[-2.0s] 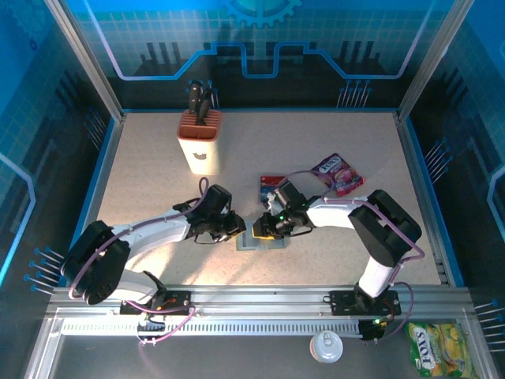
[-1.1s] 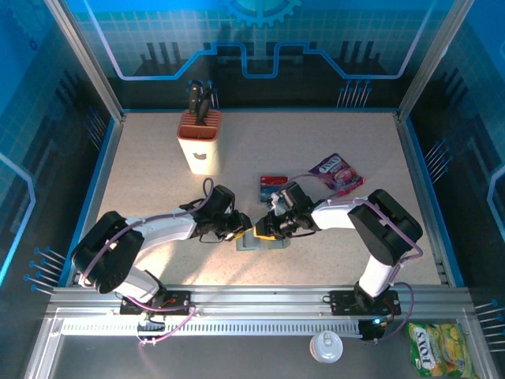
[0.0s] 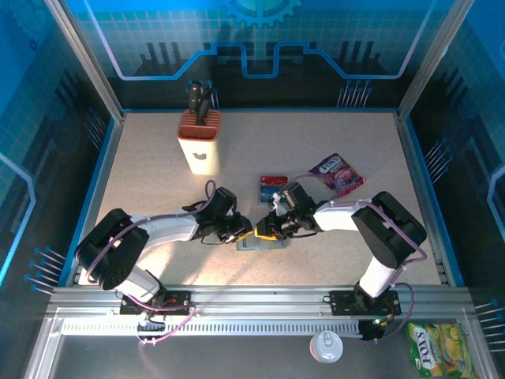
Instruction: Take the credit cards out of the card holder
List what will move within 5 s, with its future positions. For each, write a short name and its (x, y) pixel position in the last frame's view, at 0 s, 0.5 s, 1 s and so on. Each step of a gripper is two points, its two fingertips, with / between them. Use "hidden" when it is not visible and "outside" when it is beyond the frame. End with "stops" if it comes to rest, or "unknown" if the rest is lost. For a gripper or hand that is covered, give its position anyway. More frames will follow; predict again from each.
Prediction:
robot's left gripper: (247, 234)/(251, 231) (258, 229)/(262, 226) (267, 233)/(271, 231) (275, 234)/(282, 231) (273, 228)/(280, 225) (247, 226)/(253, 222) (242, 229)/(244, 228) (242, 230)/(243, 230) (239, 234)/(239, 234) stops
robot's right gripper: (256, 234)/(262, 236) (269, 223)/(275, 225) (283, 216)/(290, 218) (288, 219)/(294, 221) (287, 220)/(293, 222) (269, 223)/(275, 225) (261, 227)/(267, 229) (255, 227)/(261, 228) stops

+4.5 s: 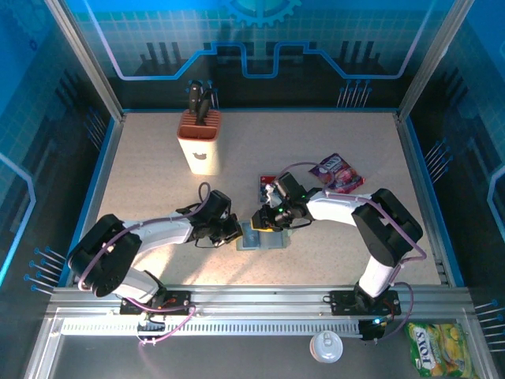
blue credit card: (251, 235) (251, 235) (251, 235) (251, 235) (251, 235) (251, 235) (254, 235) (259, 235) stops
robot's left gripper: (240, 235)/(240, 235) (241, 235)/(241, 235) (241, 234)/(242, 234) (241, 235)/(242, 235) (241, 235)/(241, 235) (241, 235)/(241, 235) (241, 235)/(241, 235) (241, 235)/(241, 235) (248, 236)/(248, 236) stops

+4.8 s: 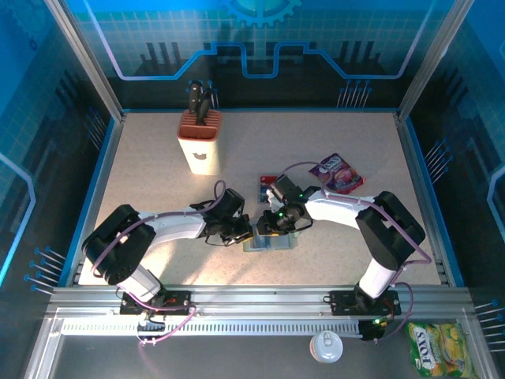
robot's right gripper: (260, 234)/(267, 234) (260, 235)/(267, 236) (261, 235)/(268, 235) (260, 231)/(267, 232) (263, 233)/(270, 233) (263, 233)/(269, 234) (264, 233)/(271, 233) (264, 236)/(270, 237) (264, 235)/(268, 236) (266, 236)/(268, 236) (273, 230)/(274, 230)

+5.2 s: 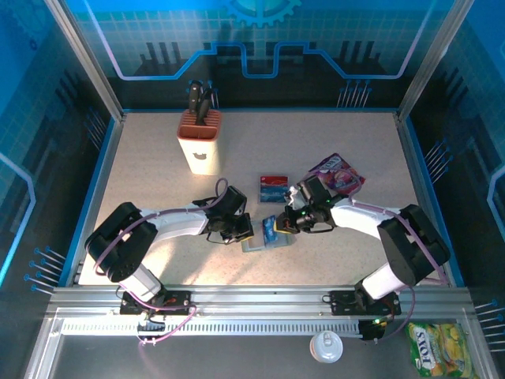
blue credit card: (270, 230) (275, 220) (278, 204) (276, 190) (274, 186) (274, 189) stops
robot's left gripper: (250, 236)/(251, 236) (248, 231)/(248, 231) (245, 231)/(246, 231) (243, 226)/(243, 226) (241, 227)/(241, 227) (240, 227)/(241, 226) (241, 227)/(241, 227) (241, 233)/(241, 233) (245, 244)/(245, 244) (244, 241)/(244, 241) (242, 238)/(242, 238)
robot's right gripper: (276, 229)/(276, 229) (280, 219)/(281, 219) (285, 201)/(285, 201) (282, 188)/(282, 187) (280, 182)/(280, 181) (281, 188)/(281, 185) (280, 184)/(282, 179) (274, 202)/(278, 197) (274, 211)/(278, 207) (271, 209)/(274, 208) (259, 223)/(264, 222)

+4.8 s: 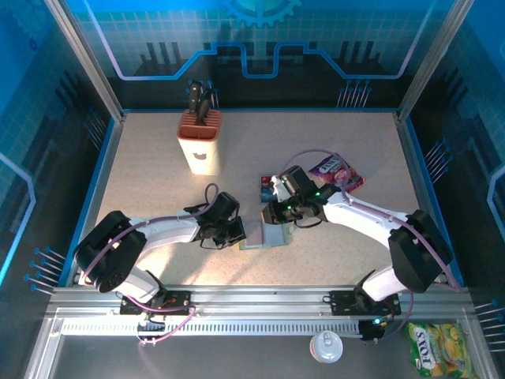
robot's left gripper: (242, 238)/(243, 238) (240, 237)/(241, 237) (238, 240)/(238, 239) (238, 239)/(238, 239) (237, 239)/(238, 239) (236, 237)/(237, 237) (243, 235)/(248, 232) (247, 235)/(252, 232) (249, 233)/(253, 231) (252, 230)/(256, 228) (266, 226)/(269, 224)
robot's right gripper: (264, 218)/(268, 217) (252, 229)/(258, 229) (247, 235)/(254, 235) (247, 237)/(255, 237) (252, 238)/(260, 238) (255, 237)/(262, 238) (256, 236)/(262, 237) (258, 236)/(263, 237) (258, 235)/(262, 237) (259, 229)/(263, 231) (275, 218)/(280, 220)

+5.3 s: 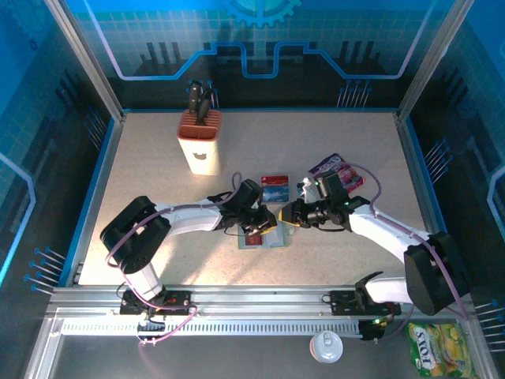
robot's left gripper: (272, 228)/(275, 226) (276, 227)/(282, 224) (275, 227)/(281, 224) (261, 228)/(267, 224) (245, 233)/(249, 230) (244, 233)/(245, 233) stops
robot's right gripper: (280, 218)/(285, 220) (284, 219)/(289, 221) (285, 221)/(289, 223) (277, 227)/(282, 229) (264, 231)/(269, 233) (260, 230)/(265, 232) (259, 230)/(264, 232) (257, 231)/(263, 233) (255, 232)/(260, 234) (252, 231)/(258, 233) (257, 232)/(263, 232)

